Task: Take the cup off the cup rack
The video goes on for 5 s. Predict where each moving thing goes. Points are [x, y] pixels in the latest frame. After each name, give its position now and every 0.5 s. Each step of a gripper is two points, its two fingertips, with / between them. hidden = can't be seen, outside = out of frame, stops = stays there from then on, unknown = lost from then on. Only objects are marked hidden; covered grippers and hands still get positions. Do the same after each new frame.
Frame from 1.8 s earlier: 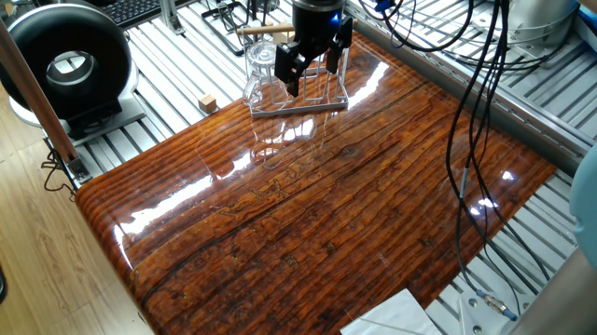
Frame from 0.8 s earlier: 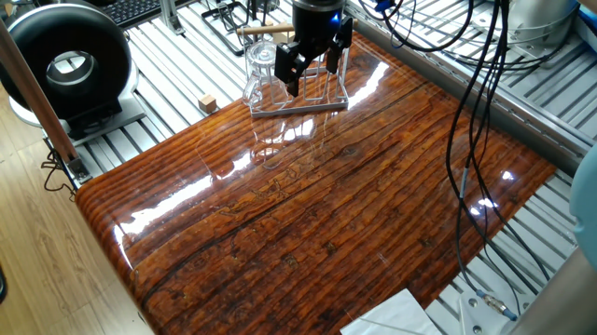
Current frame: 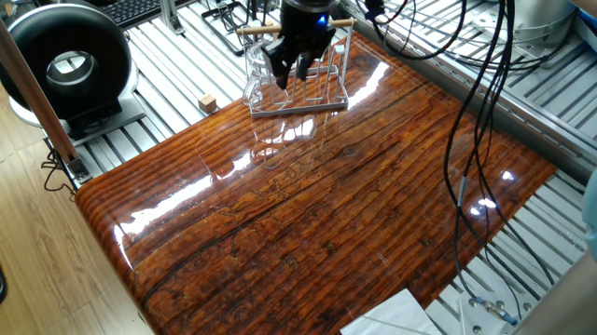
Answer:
gripper: [288, 84]/[289, 83] [278, 80]/[278, 80] [273, 80]/[274, 80] [270, 78]/[271, 77] [262, 71]/[264, 69] [253, 70]/[253, 69] [250, 71]/[250, 70] [244, 78]/[244, 77] [252, 81]/[250, 73] [255, 81]/[251, 68] [253, 88]/[247, 72]

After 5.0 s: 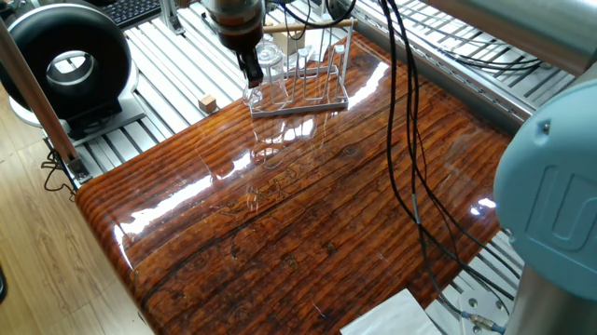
clear glass mug: [268, 77] [268, 77] [268, 77] [268, 77] [268, 77] [268, 77] [268, 77] [269, 78] [271, 79] [272, 72] [273, 63]
gripper: [253, 89]/[247, 72] [252, 88]/[244, 71] [247, 81]/[238, 64] [245, 87]/[236, 71] [246, 100]/[237, 83] [251, 100]/[239, 85] [252, 100]/[239, 85] [249, 99]/[241, 89] [245, 94]/[245, 93] [247, 86]/[247, 85] [249, 75]/[249, 74]

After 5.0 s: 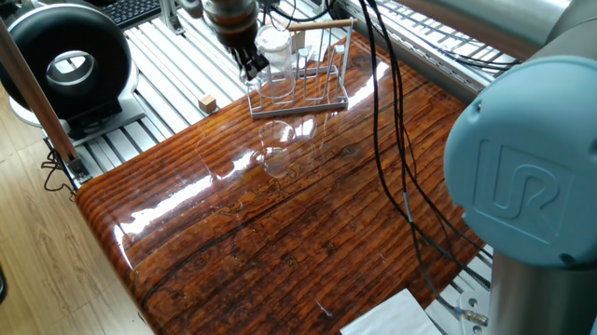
clear glass mug: [273, 63] [275, 49] [278, 42] [285, 39] [286, 43] [288, 45] [288, 46] [285, 48] [282, 51] stops
gripper: [249, 75]/[249, 75] [250, 65]/[249, 65] [254, 56]/[254, 55] [262, 52]/[261, 51] [260, 55]/[260, 55] [259, 59]/[259, 58] [261, 57]/[261, 56] [258, 58]/[258, 58] [252, 60]/[252, 59] [253, 65]/[253, 65] [254, 67]/[254, 67]

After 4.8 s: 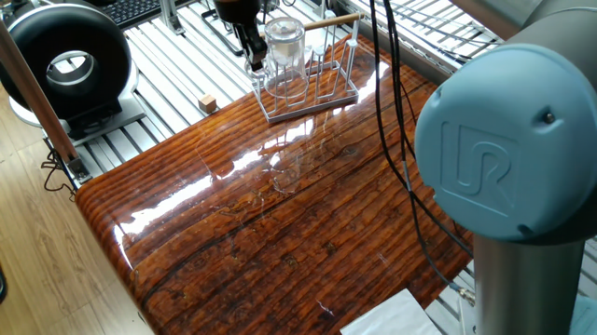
clear glass mug: [283, 58] [289, 47] [295, 36] [304, 28] [303, 40] [269, 75] [238, 104] [219, 124] [200, 144] [210, 150] [222, 158]
gripper: [254, 67]/[254, 66] [254, 67]/[254, 67] [260, 59]/[260, 58] [273, 41]/[273, 41] [274, 43]/[274, 43] [240, 65]/[240, 64] [200, 88]/[200, 88] [173, 112]/[173, 111] [171, 122]/[171, 121] [198, 129]/[198, 129] [197, 137]/[197, 137]

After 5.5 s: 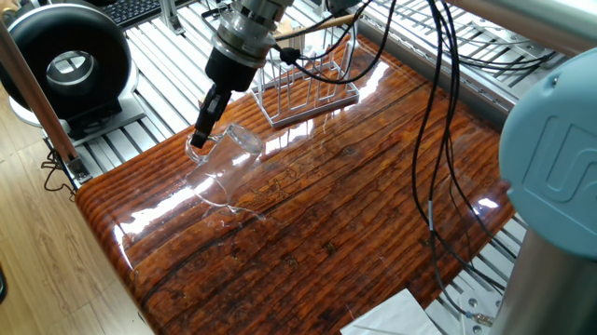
clear glass mug: [223, 163] [225, 165] [229, 163] [227, 161] [225, 160] [225, 159] [228, 161] [231, 164] [232, 166] [260, 170] [262, 158]
gripper: [198, 143]/[198, 143] [200, 145]/[200, 145] [204, 144]/[204, 144] [204, 143]/[205, 142] [202, 141]/[203, 137] [199, 142]/[201, 136] [204, 146]/[206, 140] [205, 149]/[207, 143] [206, 151]/[208, 144] [207, 153]/[209, 143] [219, 145]/[221, 134]

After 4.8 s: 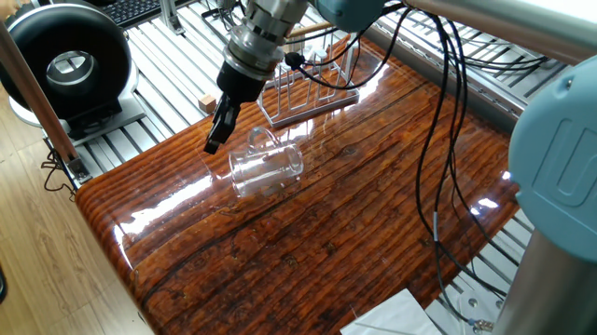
clear glass mug: [266, 167] [256, 145] stops
gripper: [209, 152]/[211, 142] [234, 128]/[234, 116] [248, 95]/[248, 82] [237, 93]/[238, 80] [213, 96]/[216, 83] [204, 108]/[207, 96] [193, 126]/[197, 115] [188, 135]/[193, 125] [201, 135]/[204, 128] [216, 139]/[218, 131] [218, 142]/[221, 134]

